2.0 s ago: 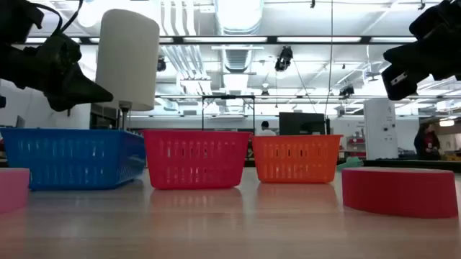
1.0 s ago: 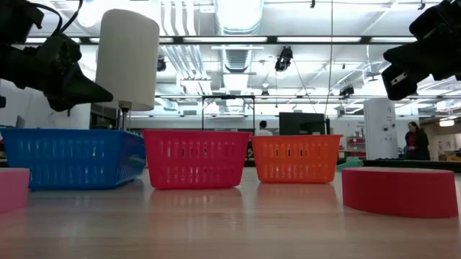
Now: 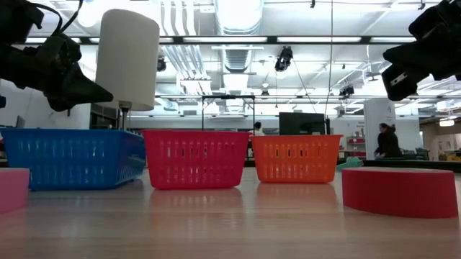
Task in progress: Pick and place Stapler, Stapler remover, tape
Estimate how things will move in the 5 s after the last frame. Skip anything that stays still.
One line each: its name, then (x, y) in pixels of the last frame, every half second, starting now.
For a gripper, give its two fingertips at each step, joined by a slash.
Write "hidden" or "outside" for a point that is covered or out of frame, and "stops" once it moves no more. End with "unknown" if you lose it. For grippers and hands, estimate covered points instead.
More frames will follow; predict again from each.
robot's right gripper: (383, 56)/(383, 56) (369, 25)/(369, 25) (343, 85)/(343, 85) (335, 108)/(335, 108) (360, 109)/(360, 111) (394, 106)/(389, 121) (407, 156)/(402, 161) (404, 170)/(398, 169) (393, 164)/(389, 164) (394, 182)/(394, 178) (396, 185)/(395, 182)

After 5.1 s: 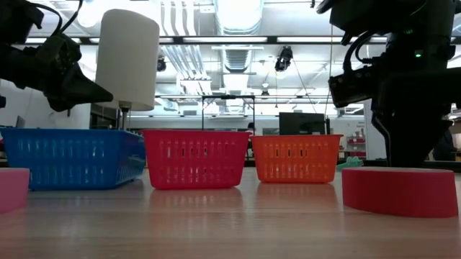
yellow tape roll: hidden (403, 150) (312, 85) (301, 118) (299, 144) (297, 167) (297, 172) stops
robot's right gripper: (396, 184)/(395, 182) (399, 150)/(397, 150) (309, 89)/(310, 92) (302, 126)/(304, 125) (302, 140)/(304, 137) (297, 130)/(301, 129) (301, 105)/(305, 108) (312, 103)/(317, 101) (338, 124)/(343, 118) (345, 146)/(352, 141) (347, 154)/(353, 149)

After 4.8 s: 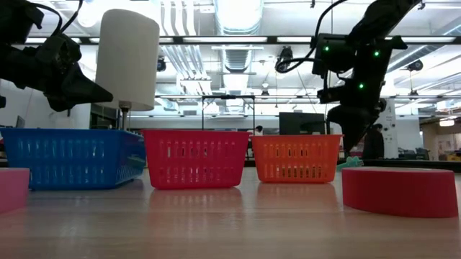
teal stapler remover: (350, 165) (350, 166) (350, 166) (349, 166) hidden hidden (235, 97) (208, 121) (207, 145) (206, 170) (205, 175)
robot's right gripper: (347, 151)/(354, 146) (350, 161)/(355, 155) (351, 162)/(354, 159) (351, 160)/(351, 160) (337, 146)/(337, 146) (304, 108)/(304, 108) (240, 83)/(240, 83) (215, 109)/(215, 109) (217, 126)/(217, 126) (226, 102)/(228, 102) (279, 84)/(282, 84)

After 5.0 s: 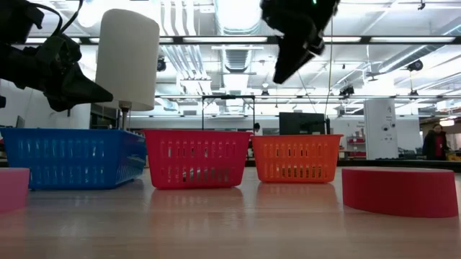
grey stapler: hidden hidden hidden hidden hidden hidden hidden (272, 130) (238, 97) (215, 87) (211, 105)
robot's right gripper: (279, 84)/(282, 84) (310, 127)/(315, 127) (306, 143)/(312, 144) (304, 158)/(309, 158) (302, 160)/(306, 161) (303, 163)/(304, 163) (302, 159)/(302, 159) (286, 137)/(286, 137) (242, 90)/(242, 90) (218, 97)/(218, 97) (211, 110)/(211, 110)

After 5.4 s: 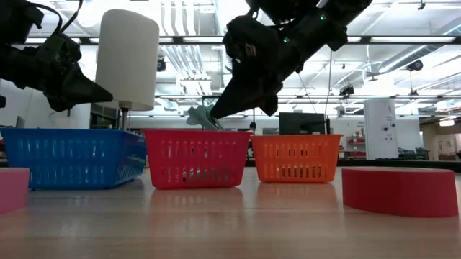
grey stapler: (207, 122) (207, 122) (207, 122) (190, 161) stops
robot's right gripper: (214, 116)/(214, 116) (215, 116)/(215, 116) (215, 116)/(215, 116) (212, 113)/(217, 118) (211, 111)/(217, 119) (217, 101)/(220, 112) (242, 85)/(242, 96) (253, 87)/(252, 99) (252, 86)/(251, 99) (253, 84)/(251, 93) (252, 58)/(252, 58)

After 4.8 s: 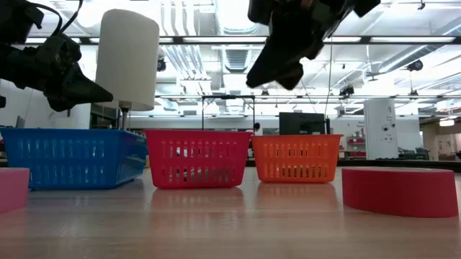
robot's left gripper: (108, 102)/(108, 101) (108, 102)/(108, 101) (108, 102)/(108, 101) (108, 102)/(108, 101) (108, 102)/(108, 101) (108, 102)/(108, 101) (108, 102)/(108, 101) (108, 102)/(108, 101) (108, 102)/(108, 101) (110, 98)/(111, 97) (121, 88)/(122, 85)
robot's right gripper: (250, 81)/(250, 83) (262, 36)/(262, 36) (292, 7)/(292, 7) (340, 6)/(340, 6) (364, 33)/(364, 33) (378, 41)/(378, 41) (394, 21)/(394, 21) (389, 41)/(389, 41) stops

